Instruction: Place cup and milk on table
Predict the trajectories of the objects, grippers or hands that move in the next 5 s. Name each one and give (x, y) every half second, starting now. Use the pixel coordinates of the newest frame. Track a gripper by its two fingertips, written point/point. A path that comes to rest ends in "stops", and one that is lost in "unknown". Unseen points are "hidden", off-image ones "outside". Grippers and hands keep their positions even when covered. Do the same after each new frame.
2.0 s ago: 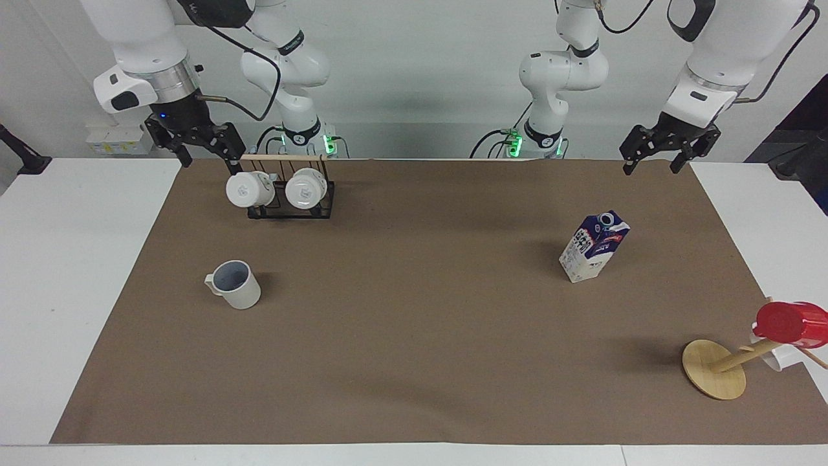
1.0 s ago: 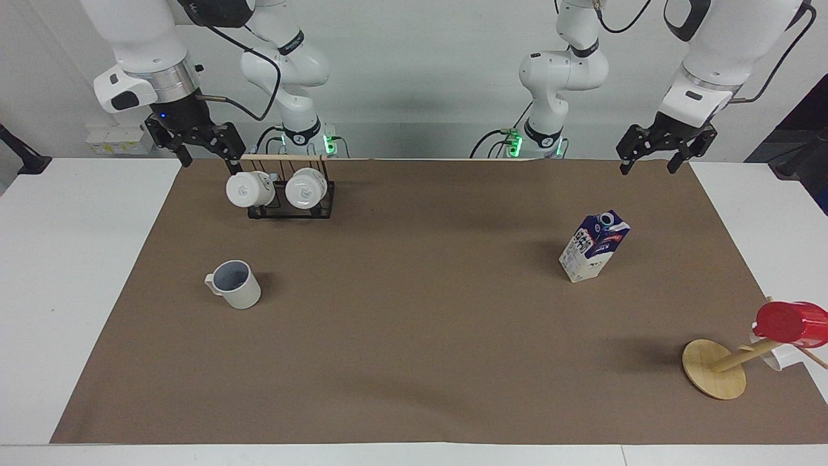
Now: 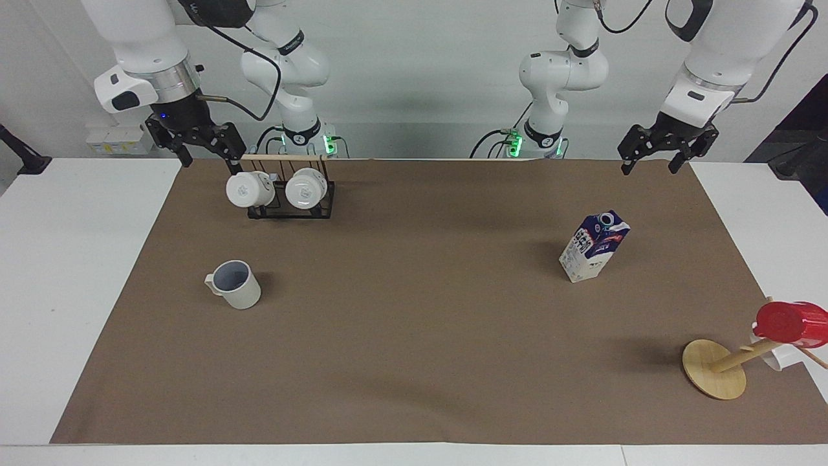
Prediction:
robot's right gripper: (190, 164)/(234, 172) (189, 164)/(234, 172) (189, 164)/(234, 172) (189, 164)/(234, 172) (189, 164)/(234, 172) (186, 168)/(231, 175) (191, 202)/(235, 208) (210, 244)/(251, 249) (224, 261)/(262, 265) (231, 271)/(268, 274) (240, 281)/(274, 283)

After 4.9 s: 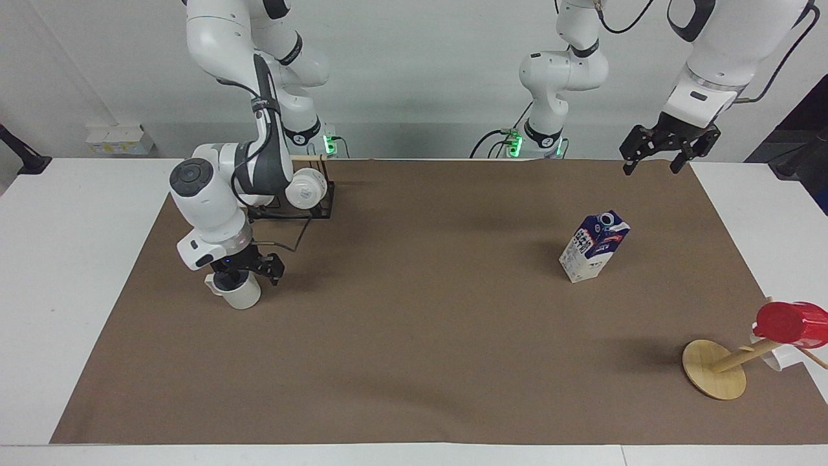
white mug with dark interior: (234, 283) (234, 283) (237, 281) (291, 276) (363, 263) (411, 263) (424, 259) stops
blue and white milk carton: (594, 246) (594, 246) (594, 246) (594, 246) (594, 246) (594, 246) (595, 246) (600, 245) (593, 236) (534, 228) (498, 233)
robot's left gripper: (630, 172)/(674, 170) (630, 172)/(673, 170) (630, 172)/(673, 169) (615, 184)/(656, 180) (593, 219)/(629, 214) (588, 233)/(623, 228) (597, 236)/(614, 233) (603, 233)/(618, 231) (599, 221)/(615, 218) (532, 211)/(548, 209) (497, 218)/(513, 217)
robot's right gripper: (238, 280)/(274, 283) (249, 284)/(263, 285) (254, 281)/(255, 281) (311, 273)/(313, 273) (382, 259)/(383, 259) (430, 261)/(431, 261) (442, 258)/(444, 258) (434, 259)/(447, 260) (409, 253)/(448, 257) (295, 227)/(337, 236) (203, 197)/(247, 206)

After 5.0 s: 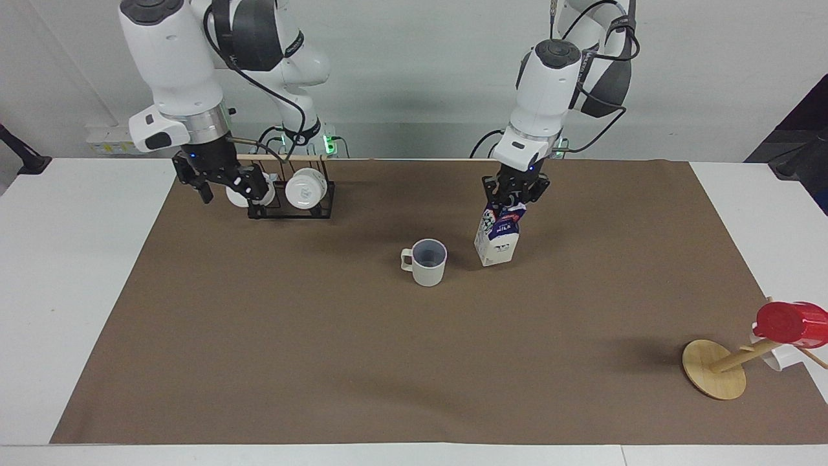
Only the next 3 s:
blue and white milk carton: (499, 232) (489, 243) (481, 241) stops
robot's left gripper: (498, 217)/(514, 216) (488, 233)/(503, 232) (477, 230)/(500, 229) (485, 218)/(523, 217) (563, 203)/(603, 202) (621, 177)/(663, 175) (627, 171)/(669, 169)
robot's right gripper: (208, 200)/(252, 209) (184, 175)/(228, 185) (182, 163)/(227, 170) stops

